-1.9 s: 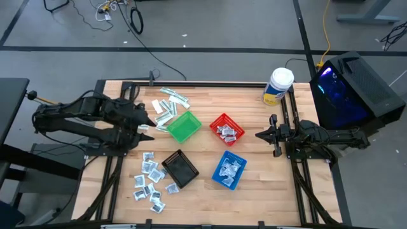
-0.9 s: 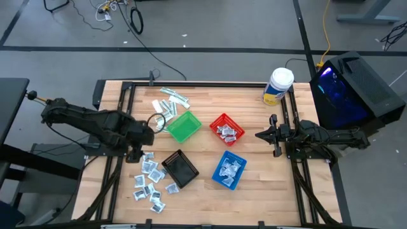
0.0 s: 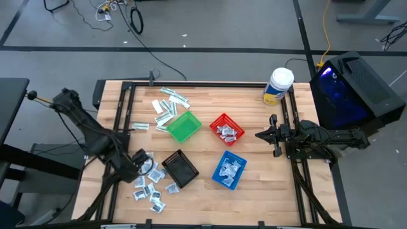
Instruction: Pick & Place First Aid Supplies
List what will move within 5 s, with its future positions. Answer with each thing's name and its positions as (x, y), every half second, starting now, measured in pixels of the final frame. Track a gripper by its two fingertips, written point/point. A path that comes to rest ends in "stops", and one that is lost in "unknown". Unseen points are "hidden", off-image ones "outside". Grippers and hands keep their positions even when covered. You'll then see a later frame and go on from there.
robot's left gripper: (140, 173)/(128, 181) (143, 183)/(130, 190) (143, 183)/(131, 188) (144, 182)/(132, 187) (146, 181)/(134, 186) (144, 182)/(135, 186) (143, 183)/(136, 185) (144, 185)/(137, 187) (141, 182)/(135, 185) (146, 182)/(140, 185) (166, 168)/(161, 173)

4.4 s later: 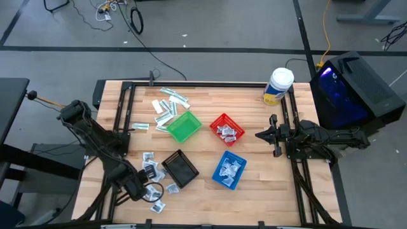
robot's left gripper: (144, 182)/(138, 185) (163, 172)/(157, 176) (179, 161)/(174, 167) (181, 163)/(177, 168) (182, 162)/(176, 169) (181, 161)/(173, 172) (174, 176)/(164, 188) (164, 187)/(155, 200) (149, 199)/(136, 209) (139, 203)/(126, 209) (142, 200)/(130, 207)

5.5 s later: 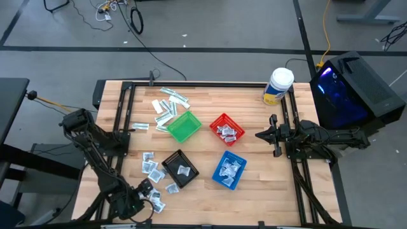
robot's left gripper: (146, 197)/(134, 206) (146, 198)/(134, 206) (145, 194)/(133, 202) (145, 197)/(133, 206) (145, 195)/(134, 203) (145, 194)/(134, 203) (142, 196)/(136, 201) (143, 198)/(137, 202) (146, 201)/(140, 206) (161, 190)/(156, 195) (172, 179)/(167, 185)

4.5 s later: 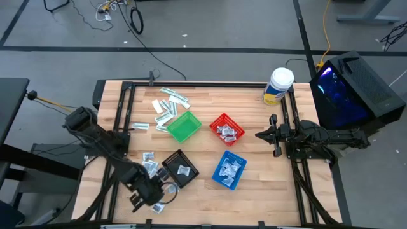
robot's left gripper: (161, 190)/(156, 195) (172, 179)/(167, 185) (183, 166)/(178, 171) (186, 164)/(182, 170) (186, 168)/(181, 173) (186, 169)/(181, 174) (188, 166)/(181, 174) (183, 166)/(175, 177) (162, 179)/(153, 190) (152, 192)/(142, 201) (156, 192)/(141, 201)

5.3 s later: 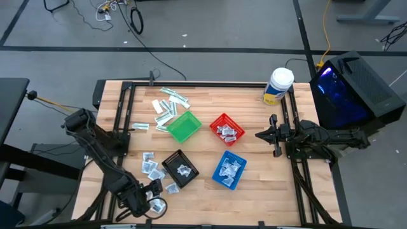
robot's left gripper: (156, 195)/(140, 201) (157, 186)/(142, 193) (157, 188)/(142, 193) (158, 188)/(142, 193) (157, 187)/(143, 192) (154, 189)/(145, 191) (153, 189)/(145, 191) (153, 189)/(145, 191) (153, 189)/(146, 191) (153, 189)/(146, 191) (155, 191)/(147, 194)

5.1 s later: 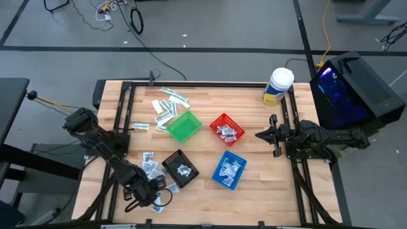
robot's left gripper: (155, 192)/(148, 195) (169, 185)/(162, 190) (180, 168)/(174, 174) (179, 160)/(173, 166) (180, 159)/(173, 167) (179, 167)/(171, 176) (165, 190)/(153, 195) (165, 199)/(154, 203) (167, 198)/(151, 202) (166, 197)/(149, 197) (159, 204)/(144, 199)

